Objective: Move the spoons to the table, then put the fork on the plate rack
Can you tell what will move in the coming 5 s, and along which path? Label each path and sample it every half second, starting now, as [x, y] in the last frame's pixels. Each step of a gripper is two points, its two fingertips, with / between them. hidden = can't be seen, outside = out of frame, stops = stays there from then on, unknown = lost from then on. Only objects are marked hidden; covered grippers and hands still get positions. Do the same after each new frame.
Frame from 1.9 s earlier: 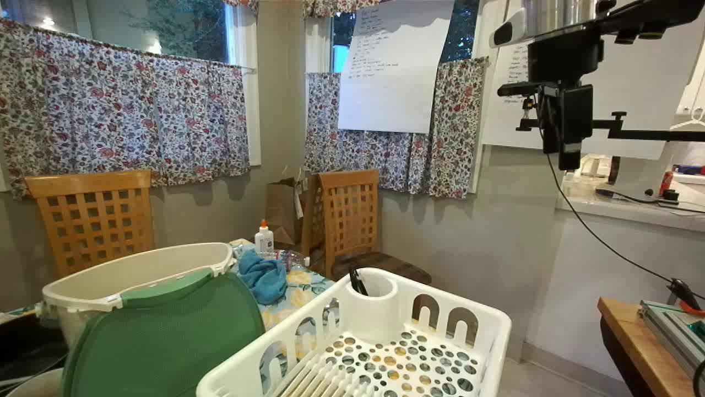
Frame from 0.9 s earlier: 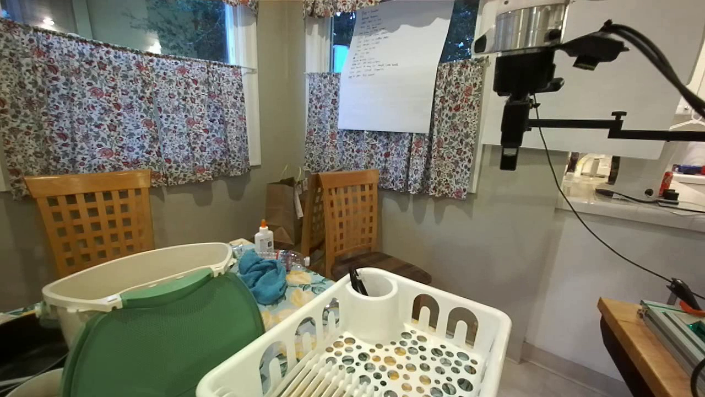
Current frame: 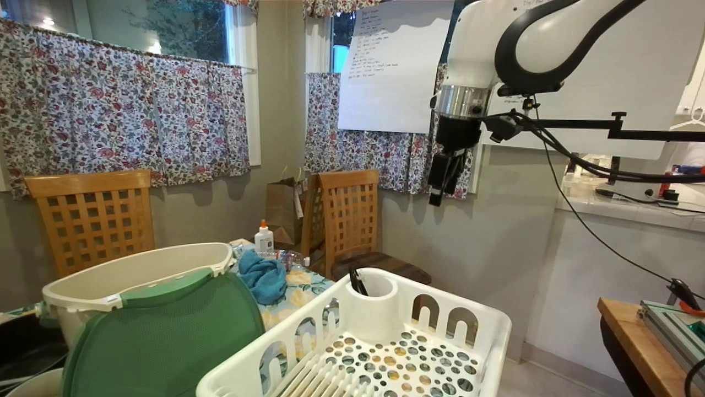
gripper: [448, 193]/[434, 204] [443, 195]/[429, 206] [442, 195]/[428, 206] [406, 189]/[394, 199] [376, 213]/[364, 221] [376, 231]/[362, 240] [371, 240]/[354, 251] [370, 243]/[353, 254] [374, 251]/[349, 261] [369, 261]/[340, 269] [357, 271]/[339, 275]

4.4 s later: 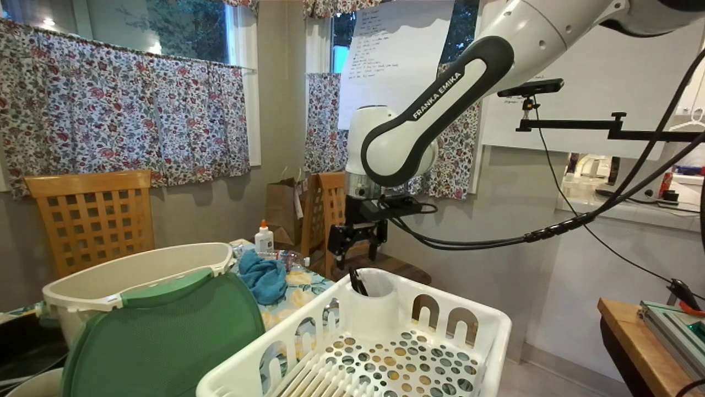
black measuring spoons: [360, 290] [360, 290] [360, 290] [360, 290] [360, 290] [360, 290] [359, 290] [355, 289] [349, 283] [346, 266] [341, 249]
gripper: [371, 260]/[341, 268] [359, 269]/[339, 274] [347, 270]/[343, 270] [344, 266]/[339, 267] [350, 266]/[326, 271] [363, 269]/[331, 278] [357, 274]/[342, 278] [352, 273]/[348, 274] [347, 259]/[343, 260] [347, 240]/[342, 241] [343, 213]/[339, 213]

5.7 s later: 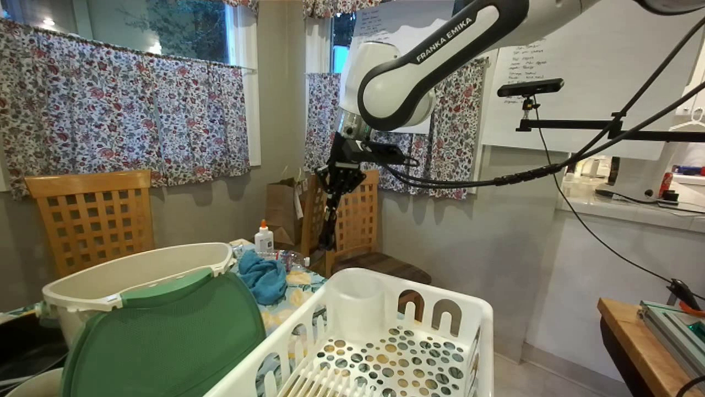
black measuring spoons: [327, 230] [316, 255] [305, 280] [295, 303] stops
white plastic plate rack: [360, 351] [360, 351] [360, 351] [360, 351] [360, 351] [360, 351] [360, 351] [360, 351] [358, 352] [350, 354] [341, 356]
gripper: [333, 205]/[330, 205] [322, 220]/[318, 220] [316, 223]/[299, 224] [324, 224]/[294, 225] [346, 245]/[319, 250] [369, 267]/[350, 278] [391, 275]/[375, 288] [407, 280]/[393, 294] [404, 289]/[396, 298] [400, 294]/[396, 297] [394, 295]/[389, 299]

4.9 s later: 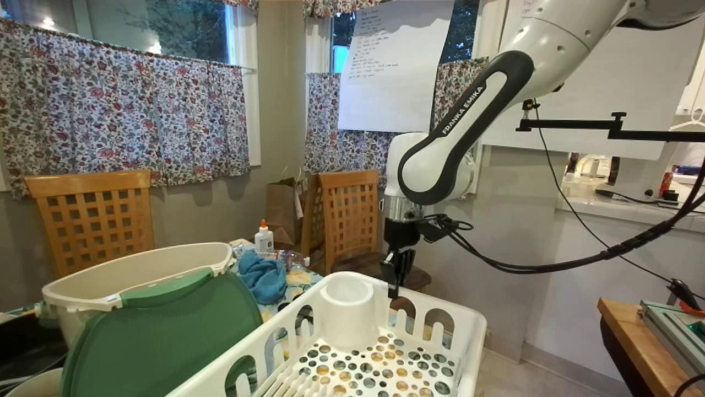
white plastic plate rack: [344, 355] [334, 360] [323, 364] [314, 368] stops
gripper: [398, 295]/[393, 298] [380, 299]/[375, 303] [372, 308]/[367, 313] [372, 304]/[359, 314] [368, 260]/[347, 274] [361, 252]/[341, 266] [353, 262]/[332, 276] [344, 271]/[324, 285] [339, 281]/[319, 295] [333, 293]/[320, 304] [326, 299]/[321, 303]

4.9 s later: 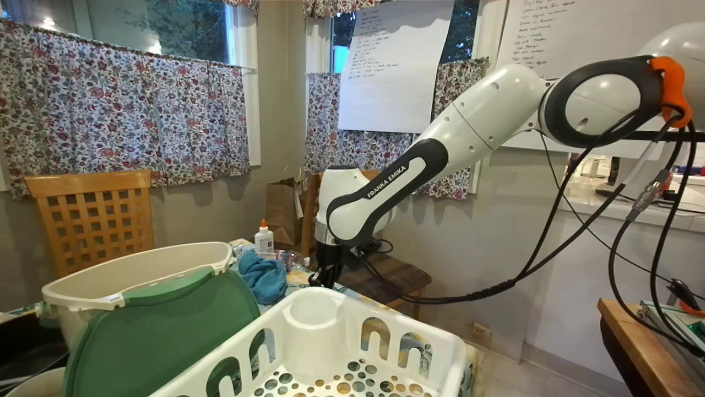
gripper: [326, 299]/[321, 303] [322, 299]/[319, 302] [318, 292]/[316, 293] [306, 275]/[304, 275] [297, 260]/[295, 260] [302, 260]/[289, 261] [304, 254]/[280, 258] [317, 254]/[302, 265] [322, 267]/[318, 283] [316, 266]/[316, 283] [317, 277]/[326, 295]

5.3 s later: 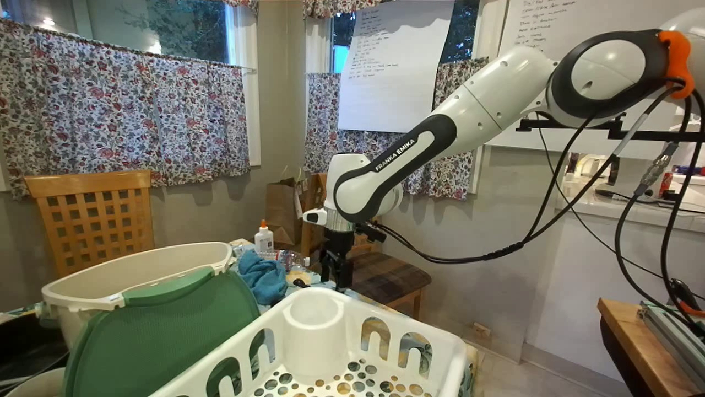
silver fork: hidden hidden hidden hidden hidden hidden hidden [305, 295] [306, 279] [316, 268] [323, 261]
gripper: [325, 282]/[338, 299] [329, 285]/[343, 303] [330, 290]/[344, 308] [336, 300]/[344, 311] [336, 300]/[342, 310] [336, 301]/[341, 308] [332, 297]/[337, 304] [329, 276]/[334, 283] [332, 255]/[338, 262] [339, 241]/[346, 248] [344, 232]/[352, 240]

